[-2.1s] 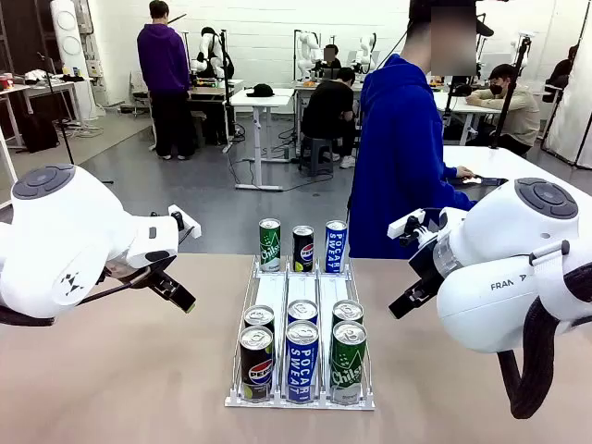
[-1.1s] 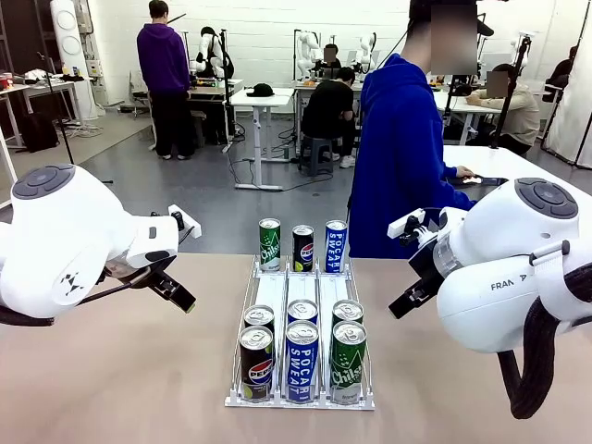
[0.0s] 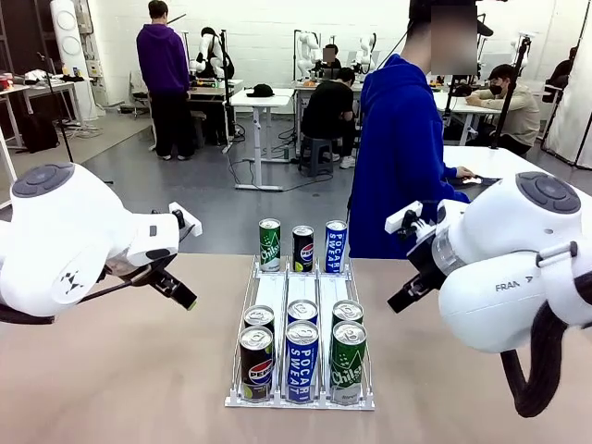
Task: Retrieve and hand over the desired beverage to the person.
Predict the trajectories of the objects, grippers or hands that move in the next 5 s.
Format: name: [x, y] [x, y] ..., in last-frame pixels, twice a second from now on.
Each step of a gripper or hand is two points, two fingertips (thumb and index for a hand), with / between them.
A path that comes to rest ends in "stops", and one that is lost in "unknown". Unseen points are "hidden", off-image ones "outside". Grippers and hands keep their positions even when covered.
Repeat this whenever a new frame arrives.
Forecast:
black serving tray: [501, 196] hidden [501, 196] [495, 185] [486, 184] [479, 185] [460, 187] [423, 188] [373, 186] [310, 183] [306, 181]
hand on the left: outside outside [525, 215]/[520, 220] [516, 197]/[521, 203] [502, 193]/[509, 201] [490, 194]/[498, 202] [456, 193]/[459, 201] [382, 188]/[383, 196] [319, 178]/[317, 185] [256, 171]/[252, 180] [248, 165]/[245, 176]
hand on the right: [467, 176]/[475, 176] outside [467, 175]/[475, 176] [460, 166]/[469, 165] [451, 166]/[459, 162] [450, 167]/[459, 164] [457, 167]/[468, 168] [452, 176]/[463, 178] [420, 182]/[429, 188] [368, 183]/[374, 191] [369, 179]/[375, 188]
robot's left gripper: [191, 309]/[162, 288] [193, 252]/[162, 226] [178, 210]/[145, 182] [179, 208]/[153, 190] [63, 126]/[70, 146] [40, 132]/[34, 155] stops
robot's right gripper: [426, 291]/[395, 313] [442, 221]/[406, 252] [483, 184]/[442, 219] [487, 186]/[448, 211] [577, 162]/[553, 158] outside outside stops

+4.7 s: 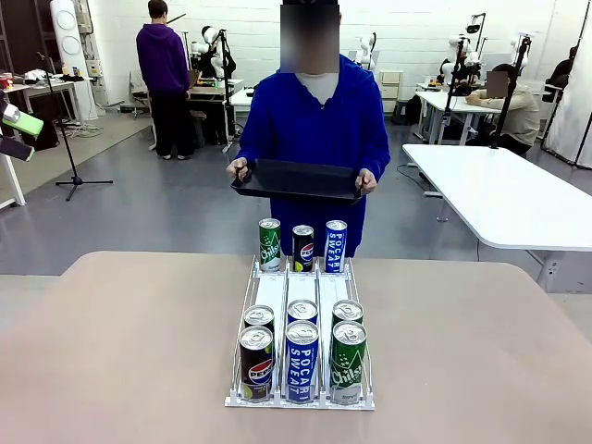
blue Pocari Sweat can: [335, 247] [335, 247] [335, 247] [335, 247] [335, 247] [335, 247] [335, 247] [336, 239] [342, 202] [343, 171] [340, 161]
hand on the left: [245, 166]/[241, 177] [249, 165]/[247, 176] [239, 165]/[238, 177] [227, 168]/[227, 181] [234, 170]/[232, 182] [244, 170]/[241, 182] [245, 175]/[242, 186] [246, 179]/[243, 189] stops
hand on the right: [360, 179]/[365, 189] [375, 179]/[382, 187] [371, 179]/[379, 186] [360, 180]/[369, 187] [365, 180]/[373, 188] [367, 182]/[375, 193] [341, 204]/[361, 219] [322, 213]/[350, 232] [330, 175]/[353, 190] [332, 145]/[354, 159] [330, 134]/[352, 150]

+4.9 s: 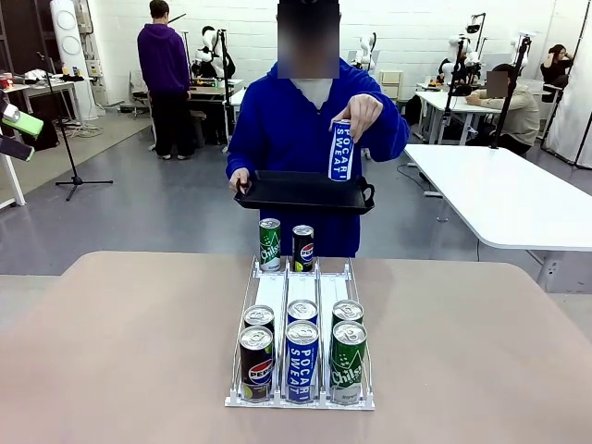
blue Pocari Sweat can: [341, 151] [334, 200] [333, 234] [335, 247] stops
hand on the left: [246, 180]/[243, 191] [245, 180]/[243, 191] [245, 181]/[242, 192] [244, 182]/[241, 193] [241, 183]/[238, 195] [236, 184]/[233, 196] [234, 185]/[232, 197] outside outside outside outside
hand on the right: [331, 124]/[353, 140] [325, 174]/[345, 191] [324, 210]/[344, 226] [342, 210]/[358, 227] [364, 187]/[372, 205] [359, 185]/[365, 202] [359, 182]/[366, 201] [359, 180]/[368, 198] [358, 178]/[367, 197] [362, 177]/[369, 196] [371, 177]/[375, 195]
robot's left gripper: [42, 134]/[34, 157] [42, 134]/[34, 157] [42, 134]/[34, 157] [42, 134]/[34, 157] [42, 134]/[34, 157] [68, 146]/[57, 163] [215, 219]/[171, 213] [291, 249]/[239, 245] [301, 253]/[249, 250] [302, 259]/[250, 256] [320, 322]/[264, 319]

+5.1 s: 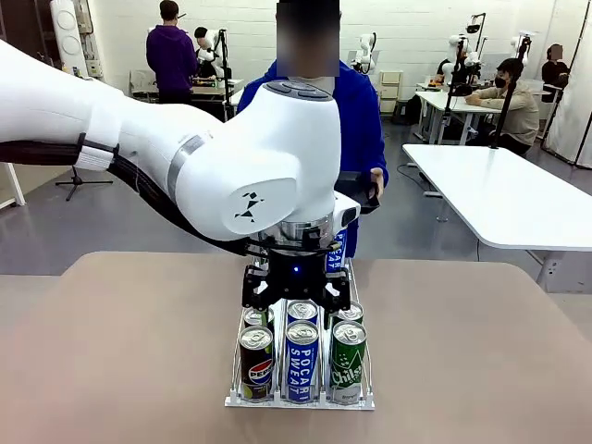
blue Pocari Sweat can: [301, 362] [301, 362] [301, 362] [301, 362] [301, 362] [299, 361] [298, 360] [299, 357] [309, 303] [304, 238] [297, 216]
blue Pocari Sweat can: [302, 338] [302, 338] [302, 338] [302, 338] [302, 338] [301, 338] [300, 338] [300, 339] [298, 352] [299, 361] [301, 362]
hand on the right: [373, 177]/[376, 194] [375, 176]/[378, 194] [376, 176]/[379, 193] [377, 176]/[381, 192] [377, 176]/[381, 192] [377, 175]/[381, 192] [376, 174]/[380, 192] [376, 175]/[382, 193] [378, 174]/[383, 191] [381, 171]/[387, 189] [383, 165]/[391, 185]
robot's left gripper: [324, 324]/[268, 321] [331, 331]/[275, 327] [333, 330]/[278, 323] [333, 328]/[279, 321] [327, 335]/[274, 327] [322, 338]/[280, 333] [315, 343]/[282, 339] [312, 344]/[284, 341] [329, 292]/[292, 290] [325, 201]/[284, 198] [319, 185]/[280, 182]

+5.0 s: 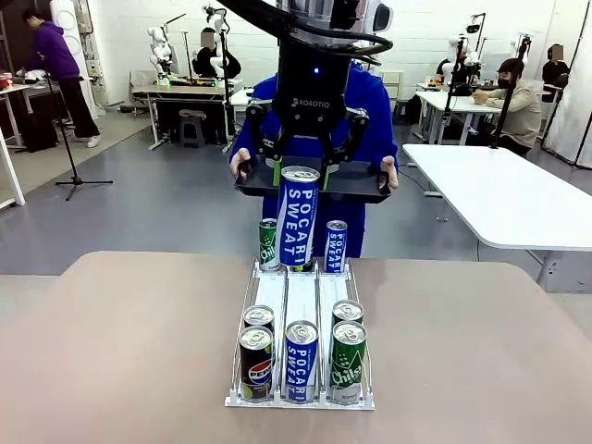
black serving tray: [313, 181] [303, 203] [299, 223] [296, 229] [295, 227] [299, 227] [301, 228] stops
blue Pocari Sweat can: [297, 216] [298, 218] [298, 218] [298, 218] [298, 218] [297, 219] [295, 218] [286, 204] [272, 186] [264, 179] [255, 182]
hand on the left: [248, 157]/[243, 175] [225, 182]/[221, 200] [215, 201]/[211, 222] [210, 207]/[206, 228] [211, 204]/[207, 225] [216, 202]/[211, 224] [217, 202]/[213, 223] stops
hand on the right: [383, 165]/[391, 185] [387, 185]/[388, 208] [387, 201]/[388, 227] [385, 206]/[386, 232] [385, 204]/[386, 230] [388, 204]/[391, 231] [389, 205]/[394, 233] stops
robot's left gripper: [319, 185]/[280, 182] [321, 188]/[282, 184] [321, 188]/[281, 184] [321, 188]/[281, 184] [321, 188]/[281, 184] [321, 190]/[281, 186] [315, 187]/[277, 183] [310, 184]/[275, 181] [281, 154]/[250, 155] [277, 154]/[246, 156] [271, 157]/[240, 158]

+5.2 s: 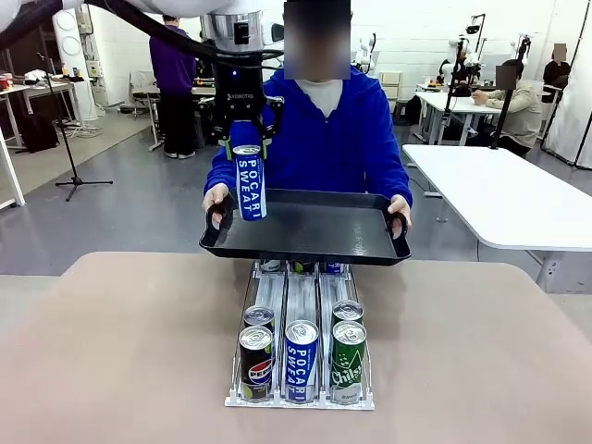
black serving tray: [305, 226] [304, 224] [306, 227] [307, 225] [310, 210] [312, 186] [307, 184] [301, 188] [300, 194] [299, 197] [299, 199]
blue Pocari Sweat can: [250, 183] [252, 195] [253, 203] [255, 203] [259, 189] [266, 169] [265, 166] [264, 170] [263, 177] [262, 182] [261, 183]
hand on the left: [219, 201]/[216, 223] [219, 199]/[216, 221] [222, 202]/[219, 224] [223, 201]/[220, 223] [228, 187]/[226, 208] [236, 165]/[233, 184] [236, 166]/[234, 183] [235, 173]/[233, 187] [237, 180]/[236, 192] [238, 185]/[236, 196] [239, 189]/[235, 199]
hand on the right: [391, 208]/[397, 229] [390, 206]/[396, 228] [389, 210]/[396, 231] [388, 208]/[397, 229] [387, 193]/[396, 214] [385, 172]/[394, 191] [373, 174]/[382, 191] [361, 182]/[371, 196] [360, 187]/[369, 199] stops
robot's left gripper: [263, 159]/[234, 159] [265, 172]/[238, 171] [267, 184]/[238, 182] [273, 178]/[234, 175] [275, 175]/[231, 172] [271, 160]/[221, 157] [236, 192]/[183, 187] [240, 189]/[187, 184] [220, 183]/[174, 174] [94, 158]/[77, 154] [95, 151]/[82, 153]

